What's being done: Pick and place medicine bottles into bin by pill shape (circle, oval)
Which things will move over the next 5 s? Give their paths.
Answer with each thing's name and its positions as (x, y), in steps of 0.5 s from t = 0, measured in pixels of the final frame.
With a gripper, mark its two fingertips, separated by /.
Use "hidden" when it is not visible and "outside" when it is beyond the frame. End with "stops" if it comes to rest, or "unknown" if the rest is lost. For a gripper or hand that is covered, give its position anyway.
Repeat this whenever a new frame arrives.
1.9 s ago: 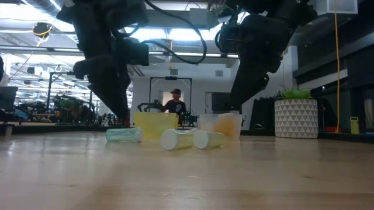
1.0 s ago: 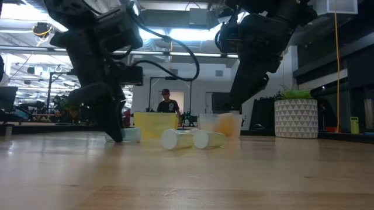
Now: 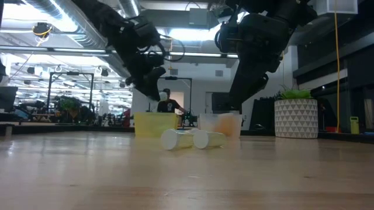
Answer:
robot's left gripper: (156, 98)/(158, 98) (155, 97)/(160, 97) (135, 66)/(137, 63) (108, 38)/(108, 33) (110, 34)/(109, 27) (98, 27)/(92, 20) (98, 39)/(92, 32) (98, 51)/(92, 45) stops
robot's right gripper: (228, 94)/(230, 103) (228, 94)/(230, 103) (228, 94)/(230, 103) (228, 94)/(230, 103) (227, 93)/(229, 103) (226, 92)/(228, 102) (226, 92)/(228, 102) (217, 88)/(221, 98) (209, 92)/(208, 99) (213, 127)/(206, 125) (214, 143)/(208, 140)

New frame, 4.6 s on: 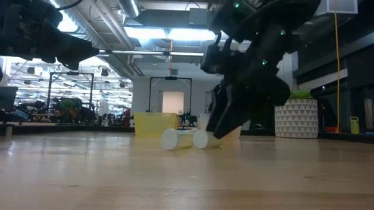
yellow medicine bottle: (209, 139) (204, 139) (198, 138) (153, 86) (159, 77) hidden hidden hidden hidden hidden hidden
yellow medicine bottle: (178, 139) (174, 139) (170, 139) (162, 139) stops
robot's right gripper: (212, 132)/(206, 129) (213, 143)/(209, 140) (214, 142)/(210, 142) (166, 92)/(167, 94) (162, 68)/(165, 70) (160, 84)/(164, 86) (164, 71)/(168, 76) (186, 57)/(186, 66) (205, 63)/(200, 68) (184, 86)/(190, 89) (179, 83)/(188, 88)

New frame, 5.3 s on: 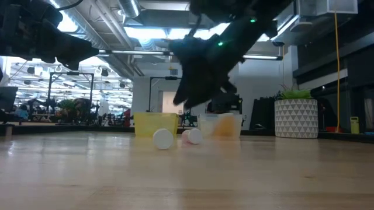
pink medicine bottle: (192, 136) (192, 136) (192, 136) (193, 136) (194, 136) (173, 105) (159, 98) (153, 111) (148, 125) (146, 131) (146, 131)
robot's right gripper: (174, 98)/(183, 102) (184, 105)/(195, 106) (179, 111)/(195, 114) (179, 136)/(196, 135) (183, 138)/(194, 137) (162, 108)/(167, 108) (153, 86)/(157, 88) (154, 84)/(160, 87) (144, 68)/(147, 79) (161, 93)/(164, 100) (151, 111)/(165, 114)

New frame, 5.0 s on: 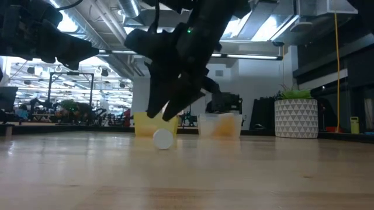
yellow medicine bottle: (164, 139) (164, 139) (169, 138) (172, 138) (171, 138) (168, 138) (155, 122) (147, 96) (161, 77) (165, 76) (159, 95)
robot's right gripper: (151, 111)/(165, 114) (151, 116)/(166, 119) (156, 140)/(170, 140) (161, 143)/(165, 139) (161, 144)/(169, 142) (160, 142)/(165, 141) (146, 124)/(152, 123) (140, 95)/(145, 95) (155, 74)/(159, 74) (157, 75)/(160, 77) (153, 91)/(156, 92)

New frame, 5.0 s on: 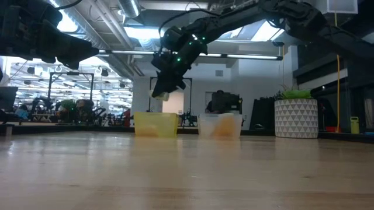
robot's left gripper: (98, 52)/(92, 47) (98, 52)/(92, 47) (98, 52)/(92, 47) (98, 52)/(92, 47) (98, 52)/(92, 47) (98, 52)/(92, 47) (98, 52)/(92, 47) (98, 52)/(92, 47) (98, 52)/(92, 47) (98, 52)/(92, 47) (102, 62)/(98, 58)
robot's right gripper: (153, 91)/(156, 92) (150, 93)/(154, 94) (156, 96)/(161, 97) (157, 97)/(162, 98) (157, 97)/(162, 98) (155, 96)/(162, 97) (158, 98)/(166, 100) (174, 85)/(181, 89) (211, 69)/(215, 72) (212, 42)/(215, 47) outside

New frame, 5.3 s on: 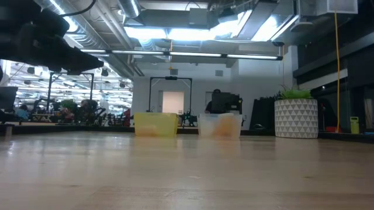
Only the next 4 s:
robot's right gripper: outside outside outside outside outside (312, 16)/(296, 28) (315, 28)/(299, 36) (313, 39)/(298, 46) (313, 39)/(298, 46)

